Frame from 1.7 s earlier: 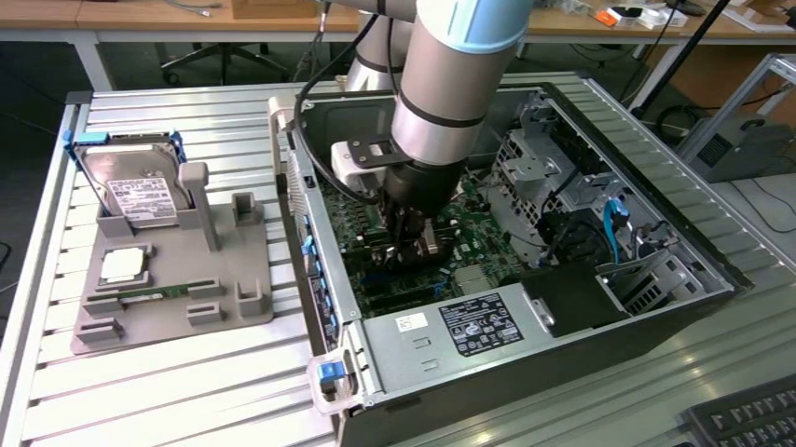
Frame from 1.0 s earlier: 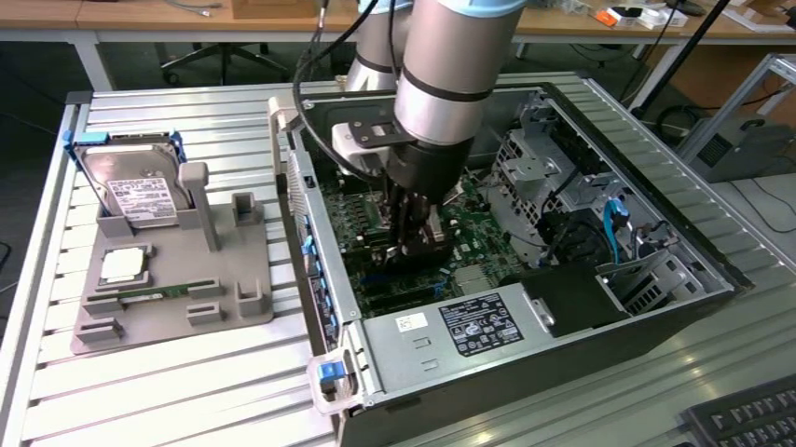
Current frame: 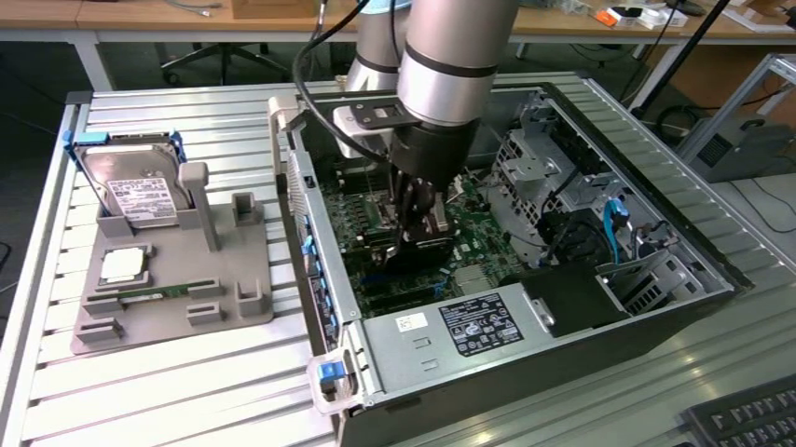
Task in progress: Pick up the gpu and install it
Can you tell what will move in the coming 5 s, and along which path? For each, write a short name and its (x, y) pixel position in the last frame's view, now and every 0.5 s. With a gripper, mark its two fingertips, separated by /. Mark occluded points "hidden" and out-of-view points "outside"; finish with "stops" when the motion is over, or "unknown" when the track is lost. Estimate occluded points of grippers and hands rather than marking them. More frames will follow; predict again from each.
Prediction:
gripper: (428, 234)/(432, 241) (441, 235)/(441, 235) (462, 231)/(462, 231) (468, 229)/(468, 230) (468, 229)/(468, 230) (464, 230)/(464, 230) (452, 231)/(452, 232) (439, 230)/(439, 231) (425, 231)/(425, 232) (416, 233)/(416, 233) (413, 232)/(413, 232)

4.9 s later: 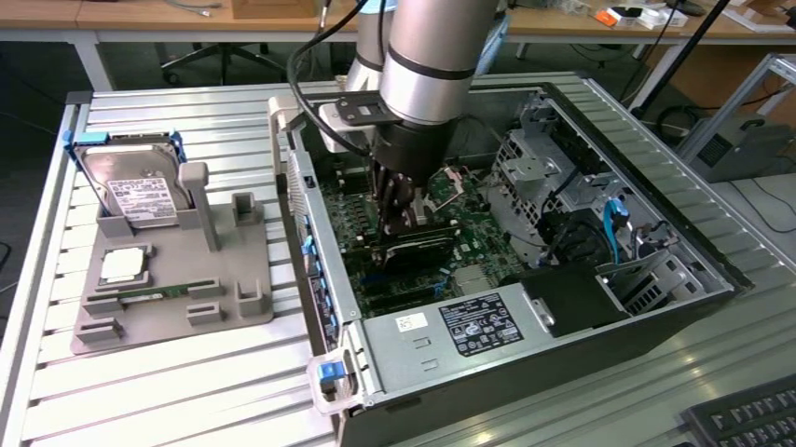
gripper: (413, 232)/(414, 232) (407, 234)/(407, 234) (405, 236)/(406, 236) (405, 238)/(405, 238) (405, 239)/(405, 239) (405, 240)/(405, 240) (405, 238)/(405, 239) (406, 232)/(406, 233) (399, 231)/(399, 231) (385, 233)/(385, 233) (374, 235)/(374, 235)

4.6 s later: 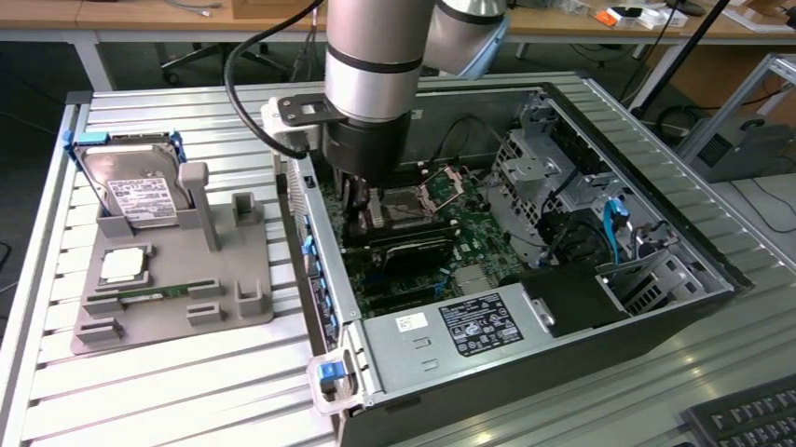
gripper: (381, 233)/(382, 234) (372, 235)/(372, 235) (369, 235)/(369, 236) (368, 236)/(368, 236) (366, 236)/(366, 237) (367, 237)/(367, 237) (378, 236)/(378, 237) (398, 235)/(398, 235) (418, 233)/(418, 234) (428, 233)/(429, 233) (428, 234)/(428, 234)

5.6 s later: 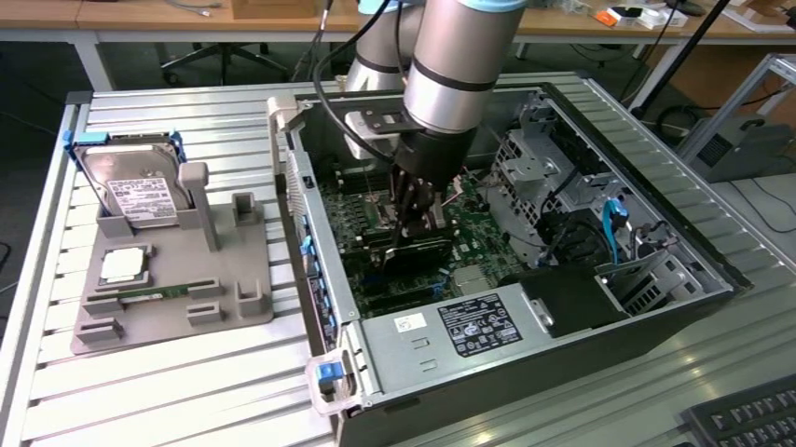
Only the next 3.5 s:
gripper: (427, 236)/(427, 236) (427, 238)/(427, 238) (426, 238)/(427, 239) (428, 233)/(428, 233) (430, 228)/(430, 228) (442, 225)/(442, 225) (449, 222)/(449, 222) (449, 221)/(450, 222)

